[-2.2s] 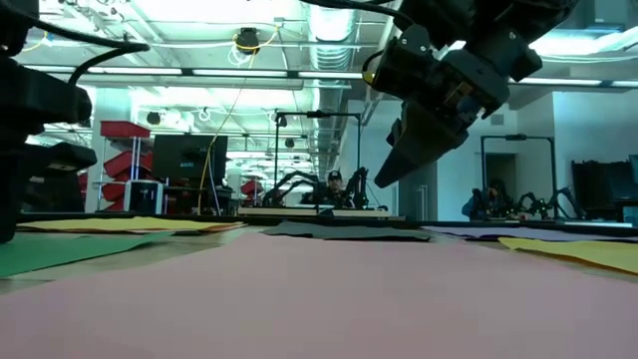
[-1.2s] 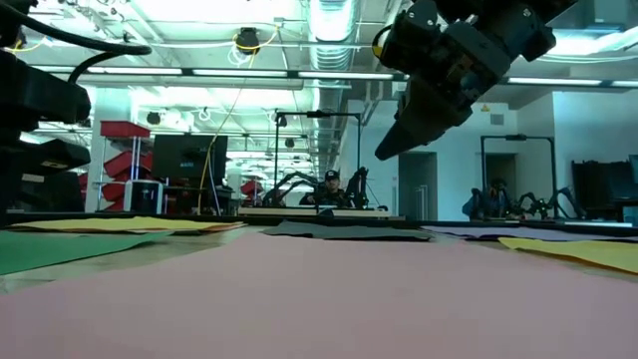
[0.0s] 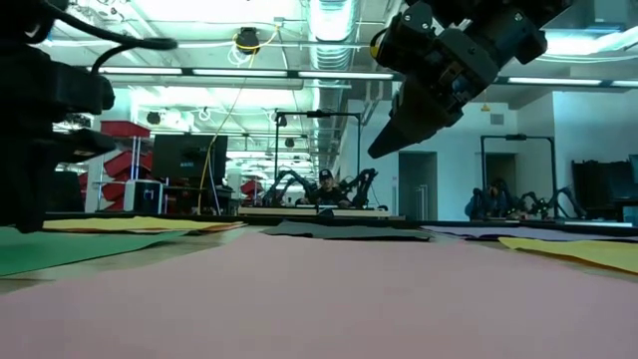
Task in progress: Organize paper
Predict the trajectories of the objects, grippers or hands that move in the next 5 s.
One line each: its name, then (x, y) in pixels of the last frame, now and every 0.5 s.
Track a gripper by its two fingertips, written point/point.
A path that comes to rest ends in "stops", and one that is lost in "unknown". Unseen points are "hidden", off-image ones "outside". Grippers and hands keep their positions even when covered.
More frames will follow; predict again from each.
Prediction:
yellow paper sheet: (128, 224) (128, 224) (128, 224) (128, 224) (130, 223) (136, 218) (141, 209) (150, 195) (157, 189) (174, 174) (175, 173)
left gripper: (30, 232)/(24, 231) (82, 224)/(80, 221) (135, 215)/(137, 210) (157, 222)/(164, 212) (156, 231)/(164, 222) (161, 217)/(164, 214) (169, 194)/(172, 192) (176, 163)/(180, 161) (175, 151)/(179, 149) (195, 112)/(200, 109) (193, 111)/(199, 108)
right gripper: (373, 158)/(369, 152) (372, 163)/(367, 157) (370, 169)/(366, 163) (370, 172)/(365, 166) (370, 172)/(365, 166) (370, 172)/(365, 166) (369, 172)/(364, 166) (367, 170)/(363, 165) (330, 111)/(327, 105) (267, 110)/(267, 104) (229, 139)/(235, 131)

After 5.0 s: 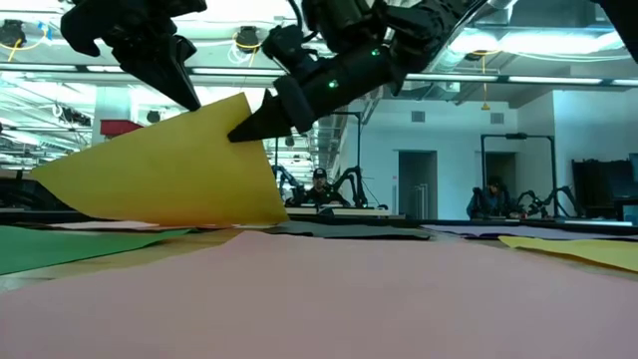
yellow paper sheet: (175, 173) (196, 152) (239, 110) (329, 79) (418, 84) (508, 90) (553, 89) (568, 84) (583, 80) (590, 57) (596, 50)
pink paper sheet: (329, 297) (329, 297) (329, 297) (332, 298) (346, 299) (361, 301) (367, 302) (367, 302) (367, 302) (367, 302) (373, 301)
left gripper: (193, 111)/(199, 108) (198, 77)/(204, 72) (192, 24)/(196, 19) (190, 28)/(194, 23) (189, 46)/(193, 42) (188, 65)/(192, 61) (215, 98)/(219, 94) (260, 140)/(264, 136) (306, 182)/(310, 178) (339, 180)/(343, 176) (368, 202)/(373, 198)
right gripper: (229, 139)/(235, 131) (236, 100)/(238, 96) (259, 47)/(261, 43) outside outside outside outside outside outside outside outside

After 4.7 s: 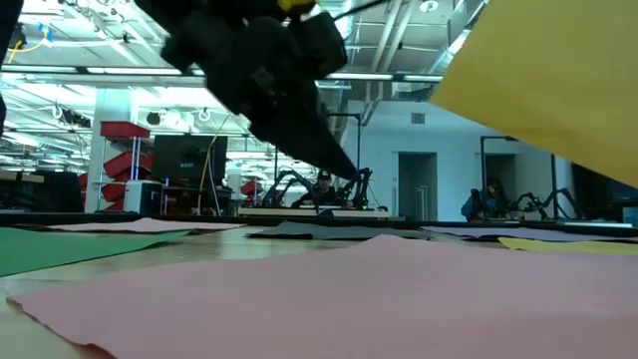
yellow paper sheet: (593, 48) (599, 52) (604, 55) (606, 57) (607, 55) (603, 44) (598, 32) (593, 23) (591, 39) (605, 142) (613, 174)
pink paper sheet: (367, 302) (378, 299) (386, 296) (374, 294) (359, 294) (337, 296) (315, 298) stops
red paper sheet: (363, 306) (374, 304) (382, 301) (370, 299) (356, 299) (334, 301) (312, 303) stops
left gripper: (352, 179)/(357, 175) (379, 218)/(383, 213) (390, 248)/(396, 244) (360, 247)/(366, 243) (336, 245)/(342, 242) (318, 236)/(324, 232) (300, 227)/(305, 223) (306, 202)/(311, 198) (309, 181)/(314, 177) (305, 174)/(310, 170) (303, 177)/(308, 173)

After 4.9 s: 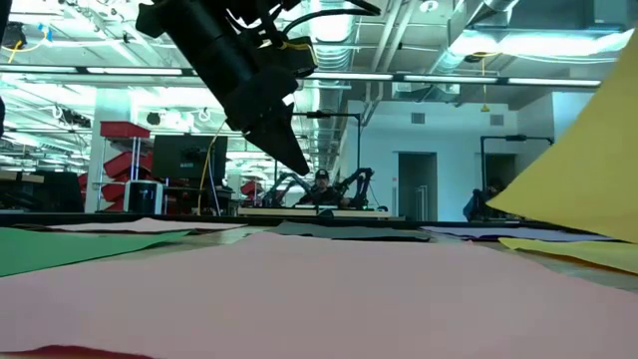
yellow paper sheet: (613, 170) (613, 191) (613, 213) (610, 229) (605, 243) (600, 256) (598, 261) (600, 260) (604, 259) stops
left gripper: (303, 176)/(308, 172) (301, 181)/(306, 177) (298, 187)/(303, 183) (300, 188)/(305, 184) (305, 185)/(310, 181) (310, 182)/(315, 178) (291, 170)/(296, 165) (268, 160)/(273, 154) (262, 165)/(268, 159) (255, 174)/(262, 168) (251, 179)/(258, 174)
right gripper: outside outside outside outside outside outside outside (503, 252)/(495, 248) (544, 251)/(535, 248) (575, 259)/(561, 255) (597, 280)/(582, 276)

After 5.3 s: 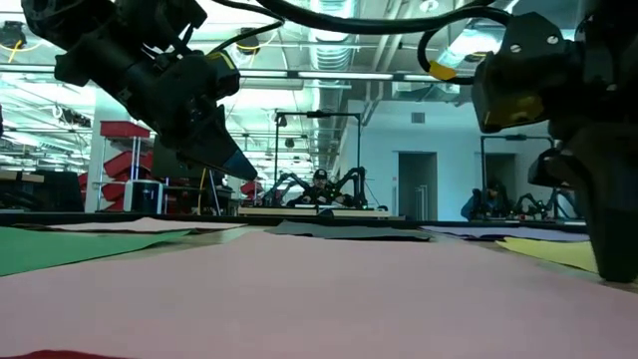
left gripper: (250, 181)/(257, 176) (247, 182)/(254, 178) (245, 183)/(253, 179) (244, 184)/(252, 181) (244, 184)/(251, 182) (244, 184)/(252, 182) (243, 188)/(250, 184) (242, 189)/(248, 185) (242, 190)/(248, 186) (238, 192)/(244, 188) (219, 189)/(230, 182)
right gripper: (622, 282)/(607, 279) (636, 281)/(632, 277) outside outside outside outside outside outside outside outside outside

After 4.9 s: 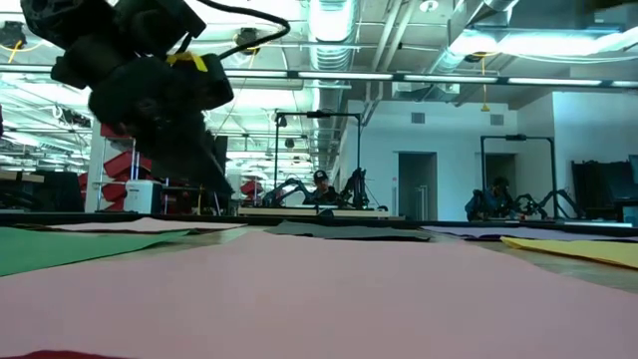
pink paper sheet: (315, 298) (315, 298) (314, 298) (325, 300) (328, 300) (328, 299) (341, 300) (354, 301) (359, 301) stops
left gripper: (226, 196)/(232, 192) (189, 160)/(221, 143) (150, 147)/(196, 123) (143, 151)/(192, 131) (139, 154)/(189, 137) (141, 161)/(185, 145) (147, 179)/(175, 167) (153, 196)/(166, 188) (159, 216)/(165, 209) (161, 222)/(168, 216) (164, 228)/(172, 223)
right gripper: outside (387, 211)/(380, 206) (377, 257)/(369, 252) (389, 259)/(381, 254) (393, 258)/(385, 254) (388, 254)/(380, 250) (388, 246)/(380, 242) (388, 238)/(381, 234) (384, 233)/(377, 228) (382, 232)/(375, 227) (379, 231)/(373, 226)

